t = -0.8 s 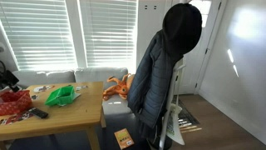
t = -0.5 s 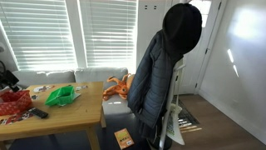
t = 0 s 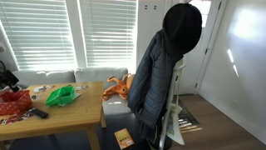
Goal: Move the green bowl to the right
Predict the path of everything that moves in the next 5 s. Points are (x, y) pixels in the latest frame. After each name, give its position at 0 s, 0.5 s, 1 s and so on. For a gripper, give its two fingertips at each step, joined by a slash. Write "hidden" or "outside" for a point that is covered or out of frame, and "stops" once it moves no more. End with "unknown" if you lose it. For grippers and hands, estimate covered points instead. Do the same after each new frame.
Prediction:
green plastic bowl: (61, 96) (61, 96) (61, 96) (61, 96) (61, 96) (61, 96) (61, 96) (61, 95) (60, 95) (61, 92) (62, 87)
gripper: (17, 91)/outside (17, 91)/outside (17, 91)/outside (23, 89)/(3, 89) (46, 84)/(26, 86) (55, 89)/(38, 91) (62, 91)/(47, 93) (65, 94)/(52, 95) (64, 96)/(59, 97) (64, 92)/(60, 93) (64, 87)/(61, 87)

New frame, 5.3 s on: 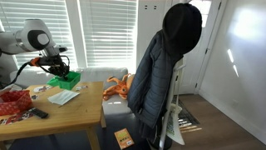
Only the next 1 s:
green plastic bowl: (65, 80) (67, 79) (73, 80)
gripper: (67, 80)/(64, 80) (68, 79)/(65, 79) (73, 80)/(71, 80)

